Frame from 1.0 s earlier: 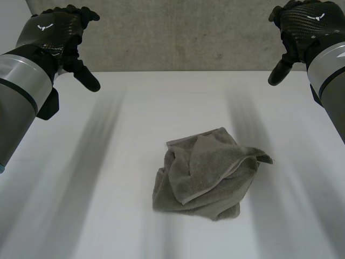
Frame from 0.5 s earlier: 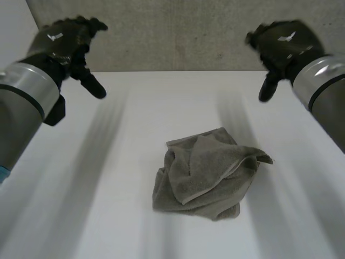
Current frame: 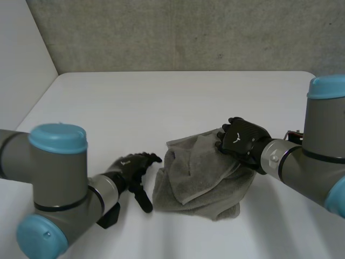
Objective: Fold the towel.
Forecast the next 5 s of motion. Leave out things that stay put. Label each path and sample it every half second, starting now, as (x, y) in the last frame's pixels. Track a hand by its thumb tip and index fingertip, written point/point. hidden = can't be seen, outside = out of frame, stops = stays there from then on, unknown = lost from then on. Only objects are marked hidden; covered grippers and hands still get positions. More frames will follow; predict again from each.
gray towel: (206, 174) (208, 174) (201, 161) (194, 148) (188, 138) (188, 138) (189, 138) (189, 138) (189, 138) (188, 140) (186, 142)
left hand: (149, 210)/(161, 161) (167, 205)/(174, 165) (151, 169)/(158, 137) (136, 133)/(143, 108) (126, 111)/(134, 90) (136, 141)/(147, 115) (147, 171)/(160, 140) (143, 179)/(156, 149) (130, 172)/(140, 149) (123, 173)/(134, 151) (125, 188)/(141, 158)
right hand: (232, 155)/(217, 145) (227, 151)/(215, 137) (248, 138)/(235, 125) (269, 125)/(254, 112) (284, 115)/(269, 102) (277, 114)/(265, 101) (270, 114)/(260, 101) stops

